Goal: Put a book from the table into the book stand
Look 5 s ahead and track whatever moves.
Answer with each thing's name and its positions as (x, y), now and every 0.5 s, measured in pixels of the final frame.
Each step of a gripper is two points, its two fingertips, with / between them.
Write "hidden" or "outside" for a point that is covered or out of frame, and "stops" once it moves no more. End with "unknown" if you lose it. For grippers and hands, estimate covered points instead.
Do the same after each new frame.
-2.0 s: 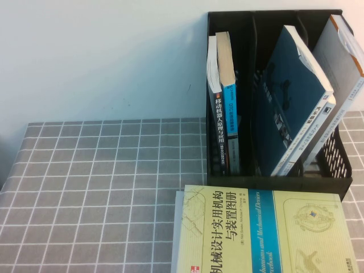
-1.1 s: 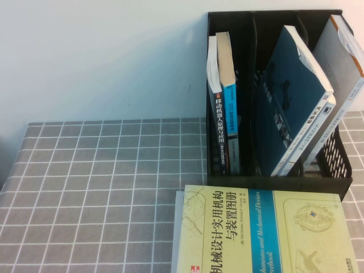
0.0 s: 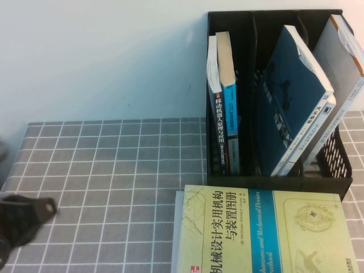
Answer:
yellow-green hardcover book with blue stripe: (264, 242) (264, 242) (263, 242) (263, 242) (261, 242) (252, 242) (240, 242) (223, 242) (216, 242) stops
robot's left gripper: (48, 178)/(48, 178) (127, 201)/(127, 201) (130, 192)/(131, 192) (131, 191)/(131, 191) (130, 191)/(130, 191) (130, 182)/(130, 182) (114, 178)/(117, 175) (113, 195)/(123, 185) (101, 206)/(118, 184) (116, 209)/(128, 187) (146, 221)/(160, 202)
robot's right gripper: outside outside (349, 235)/(349, 235) (353, 221)/(353, 221) (360, 232)/(360, 232) (330, 242)/(330, 242) (329, 234)/(329, 234) (308, 221)/(308, 221) (296, 218)/(296, 218) (294, 221)/(294, 221) (294, 221)/(294, 221)

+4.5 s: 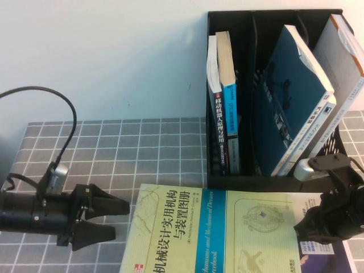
yellow-green hardcover book with blue stripe: (214, 242) (214, 242) (213, 241) (200, 212) (200, 173) (223, 67) (290, 9) (310, 0) (291, 0) (287, 0) (283, 0)
dark blue book with white spine: (291, 101) (291, 101) (291, 101) (291, 101) (291, 101) (291, 101) (291, 101) (291, 101) (268, 100) (259, 100) (262, 100)
small white paperback: (298, 109) (298, 109) (298, 109) (298, 109) (298, 109) (298, 109) (298, 109) (298, 109) (277, 107) (268, 107) (272, 107)
robot's left gripper: (116, 209)/(128, 187) (146, 221)/(160, 202) (151, 215)/(157, 206) (142, 158)/(146, 152) (138, 118)/(143, 113) outside outside outside outside outside outside
robot's right gripper: (294, 221)/(294, 221) (294, 221)/(294, 221) (294, 221)/(294, 221) (316, 174)/(316, 174) (357, 110)/(357, 110) outside outside (330, 123)/(330, 123) (294, 101)/(294, 101) (272, 97)/(272, 97) (342, 44)/(342, 44)

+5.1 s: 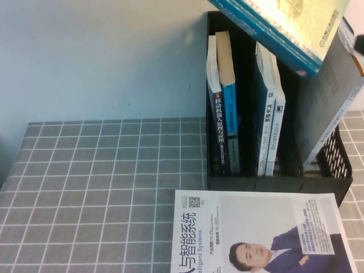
yellow-green hardcover book with blue stripe: (282, 0) (293, 10) (294, 19) (286, 28) (286, 46) (290, 58) (300, 76) (321, 91) stops
robot's left gripper: outside outside outside outside outside outside outside outside (346, 4)/(357, 1) (278, 22)/(279, 22) outside
robot's right gripper: outside outside outside outside outside outside outside outside (336, 151)/(336, 151) (361, 234)/(361, 234) outside

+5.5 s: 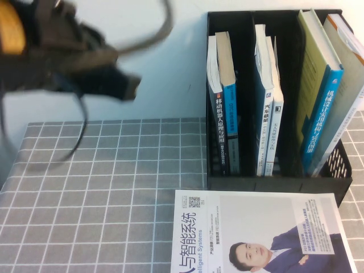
robot's left gripper: (99, 18)/(100, 18) (103, 113)/(103, 114) (106, 112)/(107, 112) (106, 116)/(107, 116) (9, 123)/(10, 123) outside outside stops

